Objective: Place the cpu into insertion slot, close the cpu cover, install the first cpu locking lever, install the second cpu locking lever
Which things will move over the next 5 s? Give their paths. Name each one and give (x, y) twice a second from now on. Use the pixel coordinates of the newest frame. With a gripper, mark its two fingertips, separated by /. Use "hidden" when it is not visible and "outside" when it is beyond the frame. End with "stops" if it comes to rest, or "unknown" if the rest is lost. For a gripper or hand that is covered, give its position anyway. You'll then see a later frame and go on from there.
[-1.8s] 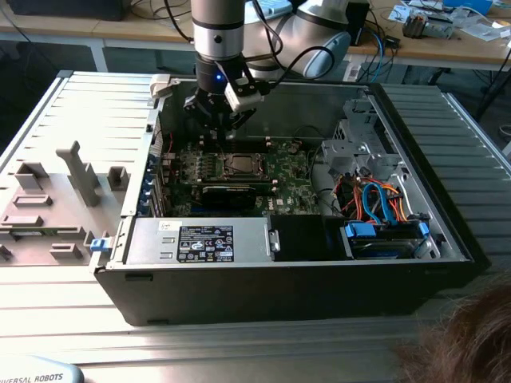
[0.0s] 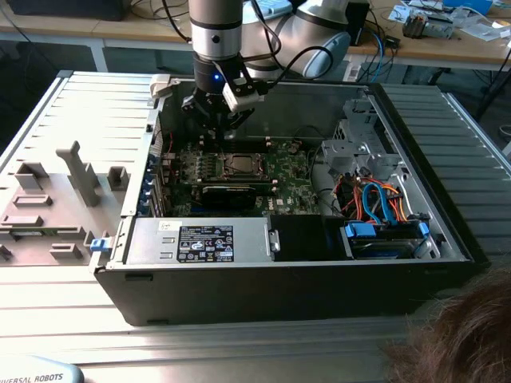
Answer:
gripper: (221, 145)/(221, 145) (221, 145)/(220, 145) (220, 145)/(220, 145) (220, 145)/(219, 145) (219, 145)/(219, 145) (218, 145)/(218, 145) (217, 145)/(217, 145) (216, 145)/(216, 145) (215, 145)/(215, 145) (214, 144)/(213, 144) (210, 143)/(210, 143)

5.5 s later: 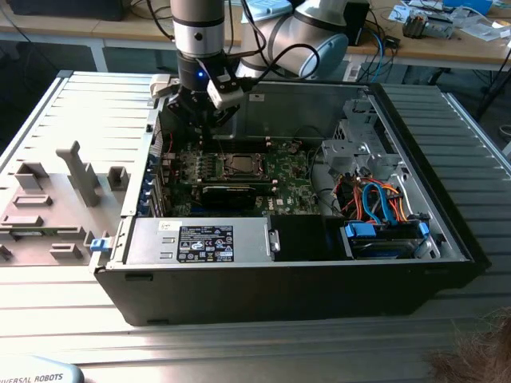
gripper: (208, 143)/(208, 143) (208, 143)/(207, 143) (207, 143)/(207, 143) (207, 143)/(206, 143) (206, 141)/(206, 141) (206, 139)/(206, 139) (207, 137)/(207, 137) (209, 135)/(209, 135) (212, 134)/(212, 134) stops

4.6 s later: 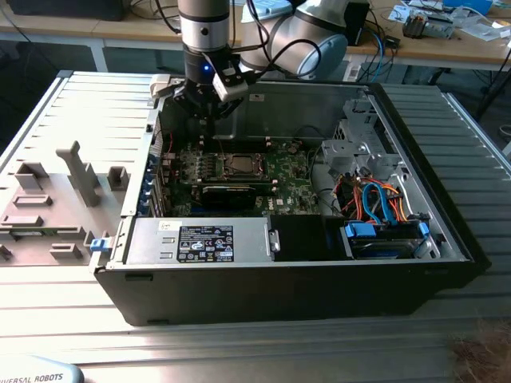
metal CPU locking lever: (219, 140) (220, 140) (222, 139) (223, 139) (225, 139) (234, 143) (240, 147) stops
gripper: (212, 134)/(212, 134) (214, 134)/(214, 134) (217, 134)/(217, 134) (220, 134)/(220, 134) (223, 135)/(223, 135) (226, 135)/(226, 135) (228, 135)/(228, 135) (230, 135)/(230, 135) (232, 135)/(231, 135) stops

